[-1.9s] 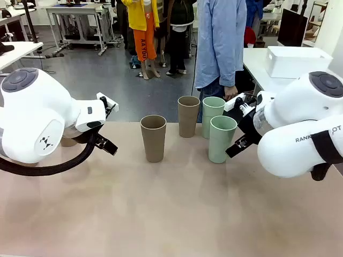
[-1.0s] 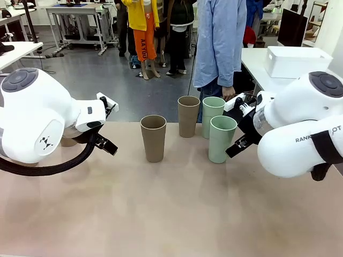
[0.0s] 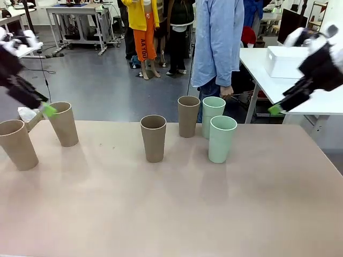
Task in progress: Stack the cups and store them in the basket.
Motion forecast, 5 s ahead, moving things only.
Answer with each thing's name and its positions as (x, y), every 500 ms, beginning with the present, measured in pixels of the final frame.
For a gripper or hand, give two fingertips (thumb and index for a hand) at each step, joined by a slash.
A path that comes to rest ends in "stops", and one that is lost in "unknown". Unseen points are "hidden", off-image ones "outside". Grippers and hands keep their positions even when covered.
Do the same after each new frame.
hand on the left: (232, 95)/(228, 97) (232, 95)/(228, 97) (231, 96)/(227, 98) (232, 96)/(228, 98) (231, 95)/(227, 98) (229, 95)/(225, 97) (211, 93)/(207, 94) (193, 94)/(189, 95) (174, 102)/(170, 103) (153, 109)/(148, 110) (147, 110)/(143, 111)
hand on the right: outside outside outside outside outside outside (223, 82)/(225, 84) (225, 86)/(227, 87) (223, 93)/(225, 95) (215, 98)/(219, 99) (211, 100)/(214, 102)
robot's left gripper: (52, 114)/(47, 102) outside/(2, 108) outside outside outside stops
robot's right gripper: (285, 98)/(271, 112) (320, 100)/(316, 114) (340, 106)/(342, 121) outside outside stops

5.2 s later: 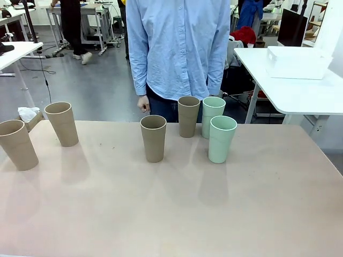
robot's right gripper: outside outside outside (340, 109)/outside (293, 105)/(303, 116) (268, 124)/(276, 138) (270, 123)/(278, 137) (247, 134)/(253, 149) (234, 132)/(238, 145) (234, 132)/(238, 145) (229, 135)/(232, 148)

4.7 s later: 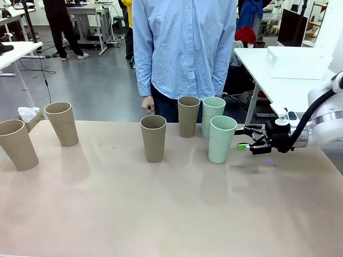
brown plastic cup: (18, 145) (18, 145) (18, 145) (18, 145) (20, 144) (23, 143) (23, 143) stops
robot's left gripper: outside outside outside/(9, 132) (2, 149)/(15, 133) (9, 151)/(21, 134) (15, 153)/(28, 137) (21, 153)/(34, 137) (28, 155)/(39, 139) (31, 156)/(42, 140) (30, 156)/(42, 140) (29, 153)/(39, 138)
robot's right gripper: (233, 134)/(236, 147) (228, 135)/(231, 148) (226, 135)/(229, 148) (223, 135)/(226, 148) (221, 136)/(225, 149) (219, 138)/(223, 151) (218, 139)/(222, 152) (214, 139)/(217, 152) (207, 138)/(211, 151) stops

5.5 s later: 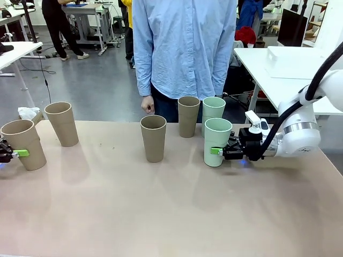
brown plastic cup: (25, 145) (24, 146) (21, 135) (26, 131) (41, 137) (54, 138) (56, 136) stops
mint green plastic cup: (217, 142) (217, 142) (232, 134) (249, 129) (264, 132) (273, 136) stops
hand on the left: (152, 112)/(148, 113) (152, 112)/(148, 113) (153, 112)/(149, 113) (153, 112)/(149, 113) (153, 112)/(149, 113) (153, 112)/(149, 113) (152, 112)/(148, 113) (152, 112)/(148, 113) (163, 110)/(158, 112) (180, 108)/(174, 111) (197, 105)/(189, 110)
robot's left gripper: (32, 151)/(40, 140) (28, 154)/(39, 140) (23, 148)/(34, 134) (29, 141)/(42, 122) (50, 157)/(65, 135) (61, 153)/(73, 132) (63, 150)/(74, 130) stops
robot's right gripper: (205, 141)/(206, 148) (206, 140)/(209, 150) (212, 135)/(215, 145) (239, 125)/(240, 136) (251, 129)/(254, 143) (258, 133)/(262, 148) stops

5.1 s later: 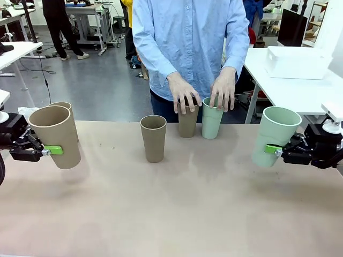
brown plastic cup: (63, 124) (64, 125) (65, 126) (65, 126) (65, 126) (65, 126) (65, 126) (58, 103) (40, 46) (44, 52) (43, 83)
brown plastic cup: (154, 138) (154, 139) (154, 140) (154, 140) (154, 140) (154, 140) (154, 140) (183, 117) (254, 62) (292, 64) (286, 100)
brown plastic cup: (188, 116) (180, 89) (86, 52) (56, 87) (54, 117) (54, 122) stops
mint green plastic cup: (212, 117) (222, 99) (281, 71) (285, 93) (280, 117) (280, 121) stops
hand on the left: (200, 104)/(192, 110) (186, 75)/(177, 82) (106, 44)/(95, 19) (79, 73)/(41, 52) (74, 103)/(27, 92) (62, 77)/(37, 70) (68, 87)/(51, 80) (75, 89)/(52, 82) (64, 31)/(33, 23) (68, 34)/(27, 14) (64, 58)/(16, 41)
hand on the right: (211, 107)/(219, 109) (222, 77)/(226, 85) (267, 40)/(299, 39) (271, 61)/(305, 65) (270, 90)/(305, 97) (230, 76)/(250, 83) (188, 100)/(190, 105) (187, 106)/(188, 106) (242, 35)/(267, 30) (276, 35)/(310, 28) (273, 76)/(309, 78)

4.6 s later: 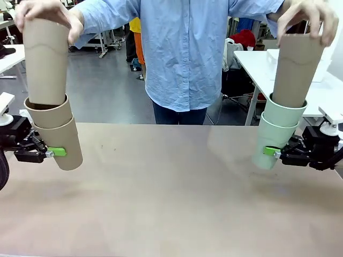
brown plastic cup: (47, 62) (44, 86) (47, 103) (48, 107) stops
brown plastic cup: (295, 72) (286, 101) (287, 105) stops
hand on the left: (71, 43)/(28, 19) (64, 57)/(19, 43) (66, 55)/(35, 53) (124, 92)/(118, 95) (146, 108)/(142, 109) (146, 113)/(142, 115) (145, 117)/(140, 119) (142, 115)/(137, 116) (149, 114)/(144, 116) (163, 116)/(159, 118) (194, 111)/(190, 112)
hand on the right: (280, 44)/(314, 37) (276, 71)/(309, 74) (293, 46)/(310, 51) (245, 99)/(250, 102) (216, 109)/(218, 111) (210, 111)/(213, 112) (212, 111)/(214, 112) (209, 113)/(212, 114) (209, 110)/(212, 111) (210, 100)/(212, 101) outside

